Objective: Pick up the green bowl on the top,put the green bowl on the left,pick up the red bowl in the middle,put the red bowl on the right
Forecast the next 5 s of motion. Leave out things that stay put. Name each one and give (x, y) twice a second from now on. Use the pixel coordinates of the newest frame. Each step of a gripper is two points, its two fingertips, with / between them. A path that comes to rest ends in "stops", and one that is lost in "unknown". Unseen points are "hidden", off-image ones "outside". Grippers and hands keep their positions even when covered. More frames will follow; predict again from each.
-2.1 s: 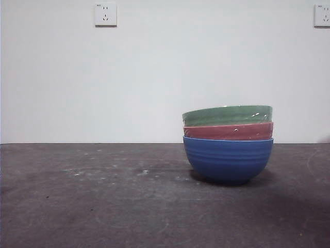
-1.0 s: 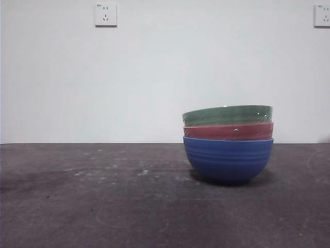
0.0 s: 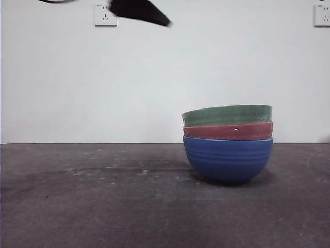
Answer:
green bowl: (228, 132) (228, 132) (220, 131) (204, 43) (96, 76) (83, 156) (85, 158) stops
red bowl: (228, 147) (228, 147) (221, 144) (226, 146) (226, 146) (226, 146) (226, 146) (226, 146) (226, 146) (241, 143) (211, 98)
blue bowl: (228, 159) (228, 159) (222, 157) (225, 159) (226, 159) (226, 159) (226, 159) (226, 159) (226, 159) (240, 156) (236, 159)
left gripper: (170, 24)/(154, 21) (227, 100)/(205, 96) (236, 115)/(226, 111) (221, 18)/(215, 15) (120, 62)/(113, 57) (108, 145)/(102, 141) (114, 138)/(97, 136) (42, 5)/(34, 3) outside outside outside
right gripper: outside outside outside outside outside (307, 15)/(310, 19) (267, 8)/(289, 24) (201, 90)/(221, 97) (208, 130)/(218, 128) (212, 127)/(218, 124) (177, 73)/(185, 69)

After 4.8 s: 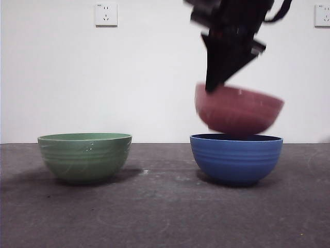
red bowl: (239, 111) (178, 83) (162, 150) (156, 175) stops
right gripper: (209, 92)/(215, 89) (140, 51)/(149, 48) (115, 126)/(129, 122) (143, 65)/(158, 68) outside outside outside outside outside outside outside

